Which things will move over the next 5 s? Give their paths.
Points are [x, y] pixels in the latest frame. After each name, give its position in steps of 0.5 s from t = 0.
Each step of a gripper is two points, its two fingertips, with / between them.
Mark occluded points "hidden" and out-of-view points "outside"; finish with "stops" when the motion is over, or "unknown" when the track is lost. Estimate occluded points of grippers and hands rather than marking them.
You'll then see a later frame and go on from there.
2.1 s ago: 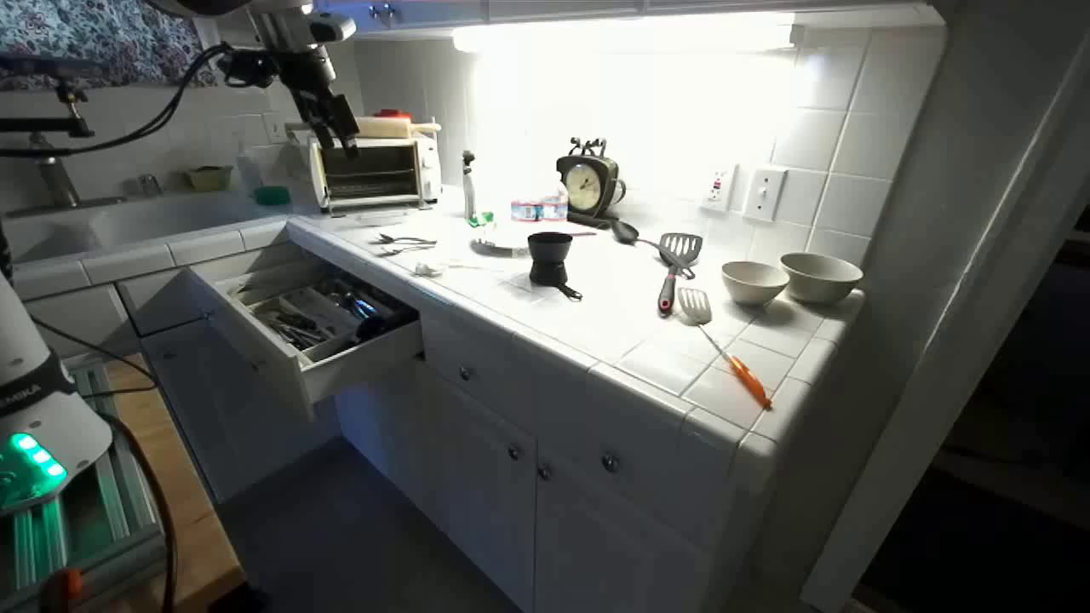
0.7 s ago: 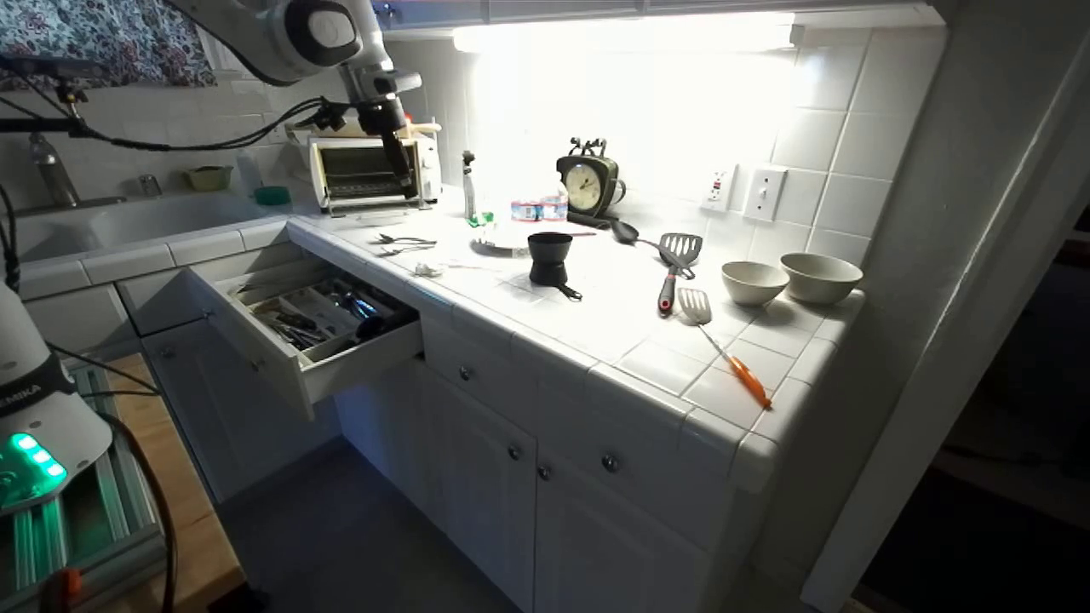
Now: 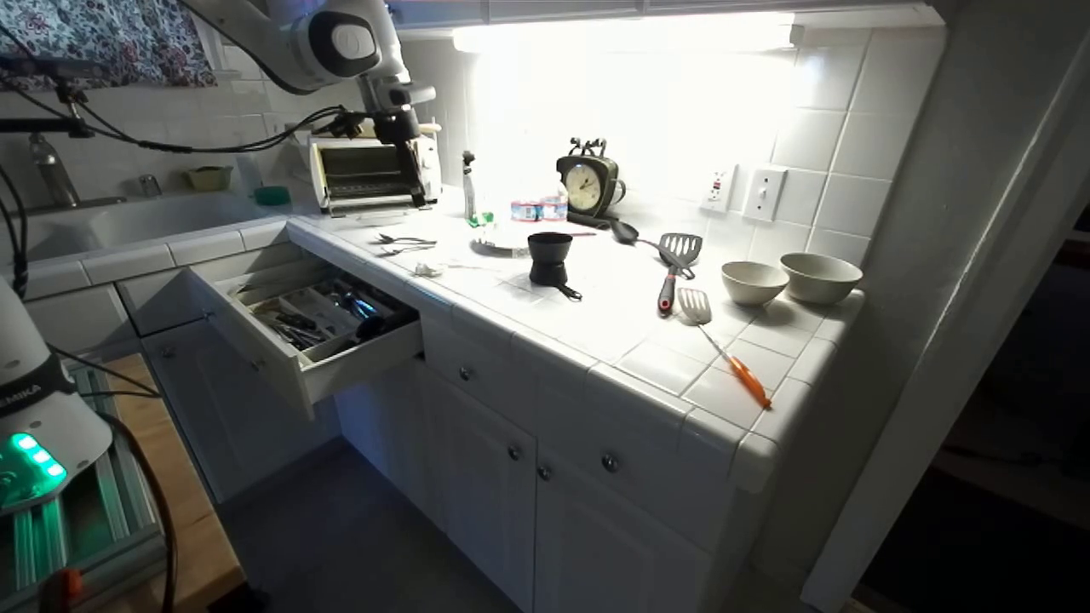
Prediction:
gripper: [422, 205]/[422, 196] [431, 219]/[431, 204] [432, 220]/[432, 205] [448, 221]/[447, 203] [466, 233]/[461, 211] [486, 237]/[476, 217] [497, 245]/[487, 226] [498, 243]/[493, 231] [498, 243]/[492, 228] [501, 245]/[494, 226] [492, 250]/[488, 233]

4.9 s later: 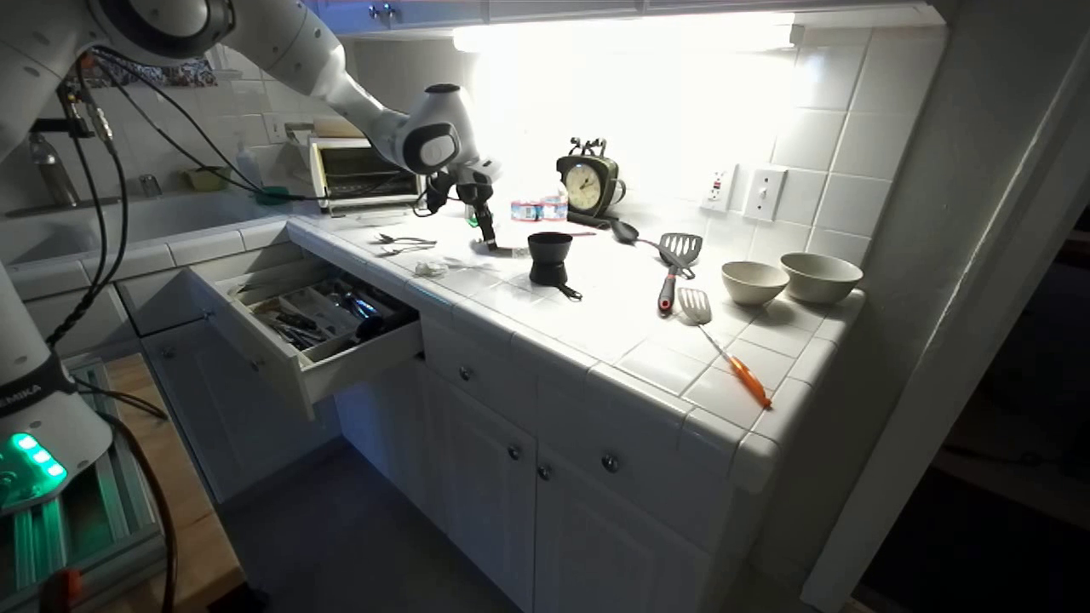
gripper: [494, 249]/[489, 231] [490, 250]/[489, 240] [493, 239]/[493, 235] [497, 232]/[496, 228] [497, 231]/[497, 228] [502, 232]/[502, 229] [502, 231]/[501, 227] [492, 219]/[491, 215] [488, 216]/[486, 207] [483, 213]/[469, 197] [488, 220]/[466, 207]

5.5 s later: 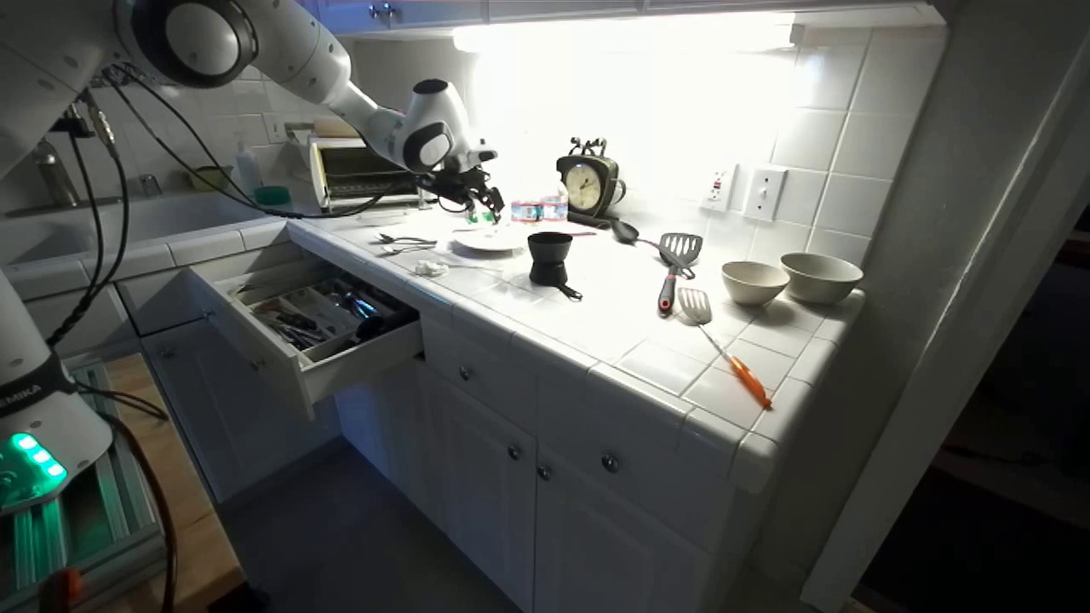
white plastic spoon: [502, 232] [502, 232] [502, 232] [502, 232] [502, 232] [502, 232] [502, 232] [503, 230] [506, 220] [492, 209] [460, 208]
gripper: [498, 220]/[473, 210] [507, 224]/[483, 215] [509, 227]/[495, 222] [504, 227]/[503, 227] [509, 227]/[500, 224] [513, 227]/[492, 221] [505, 229]/[497, 227] [504, 229]/[501, 228] [508, 218]/[506, 217] [496, 208]/[493, 207] [462, 206]/[459, 205]

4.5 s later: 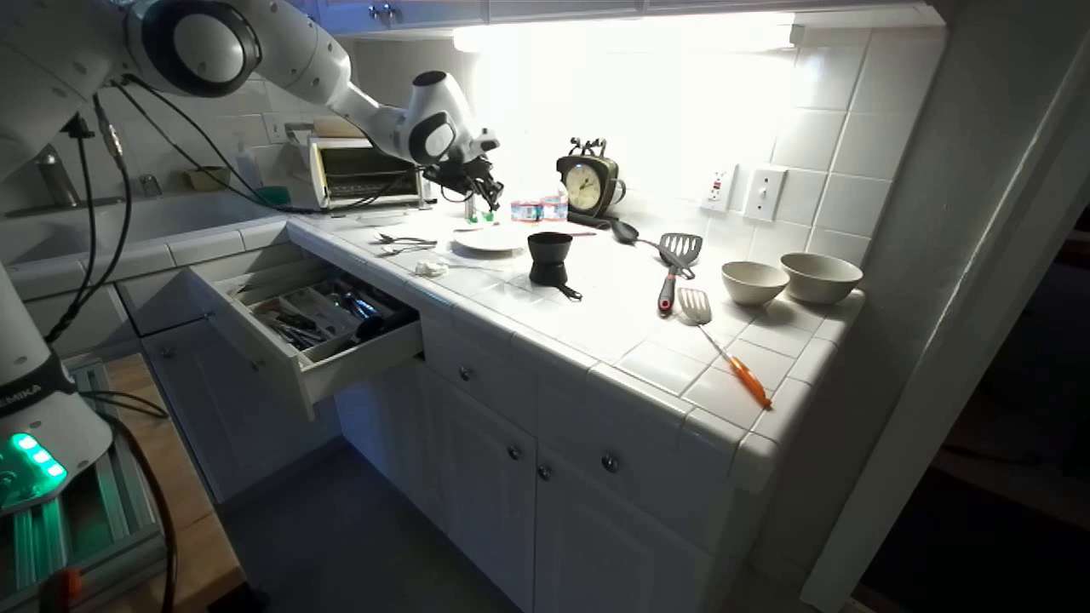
white plastic spoon: [494, 209] [462, 208] [447, 216] [440, 229] [438, 238] [434, 238] [436, 242] [439, 249] stops
gripper: [497, 208]/[495, 207] [464, 207]/[461, 205] [448, 214]/[445, 213] [444, 228]/[440, 227] [442, 237]/[438, 236] [439, 237]/[435, 237] [440, 240]/[436, 240] [442, 252]/[438, 252] [439, 256]/[435, 256] [448, 254]/[427, 253] [455, 237]/[419, 233]

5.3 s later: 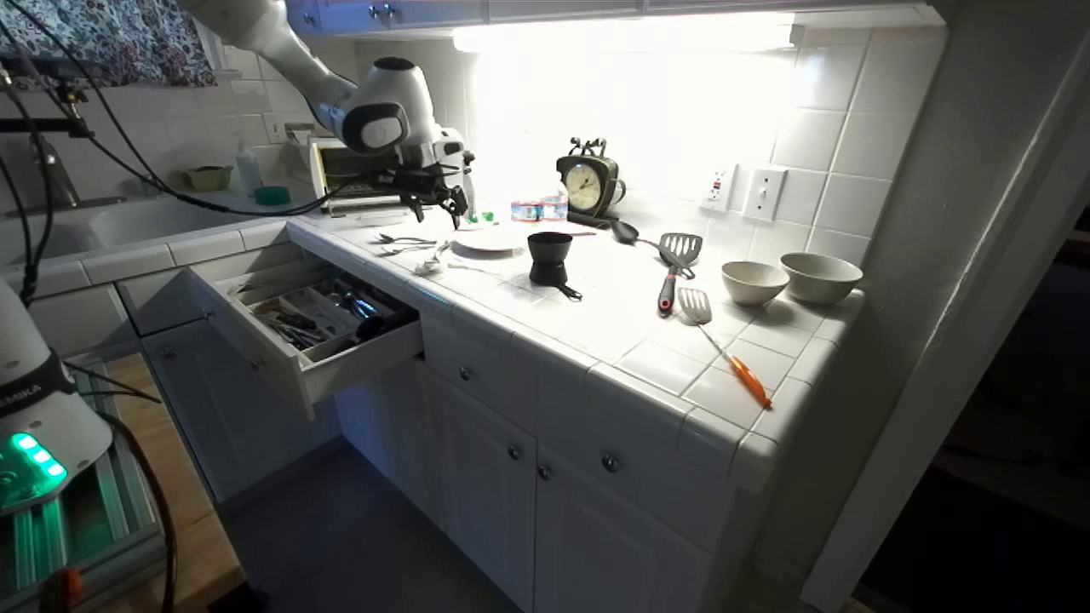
gripper: [457, 227]/[423, 222] [453, 216]/[427, 208] [459, 219]/[436, 209] [474, 223]/[452, 213] [482, 227]/[461, 218] [481, 229]/[472, 224] [480, 225]/[480, 225] stops

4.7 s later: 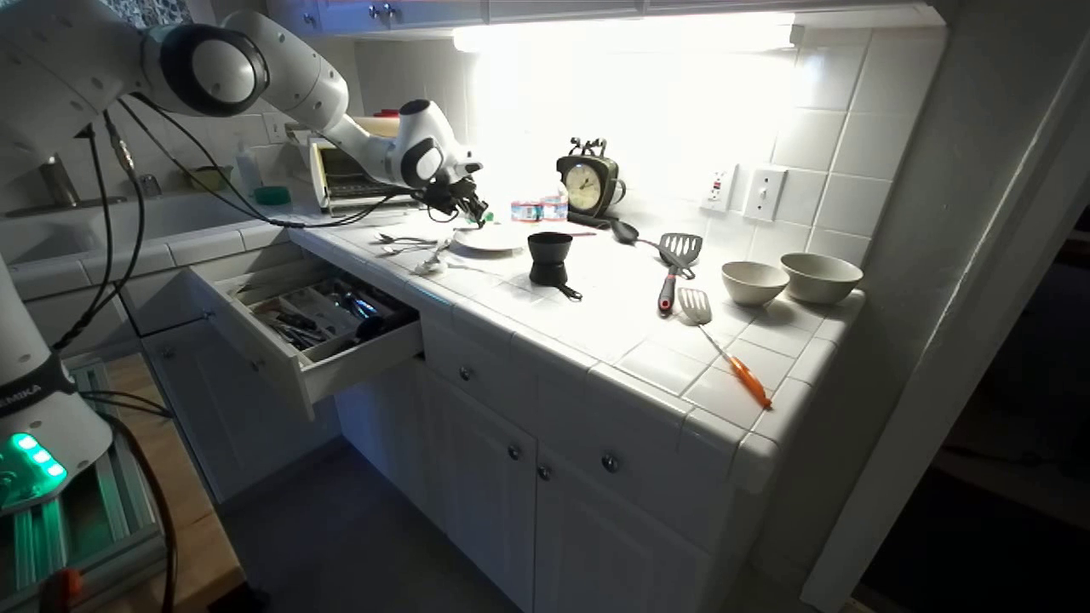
silver utensil: [470, 230] [470, 230] [470, 230] [470, 230] [470, 230] [470, 230] [470, 230] [470, 229] [469, 227] [463, 217] [456, 206]
gripper: [483, 225]/[482, 224] [485, 225]/[480, 223] [487, 220]/[470, 213] [478, 215]/[458, 210] [474, 227]/[457, 223] [471, 233]/[459, 230] [469, 231]/[461, 229] [468, 231]/[461, 229] [465, 228]/[461, 228] [464, 228]/[461, 227] [460, 216]/[457, 215]

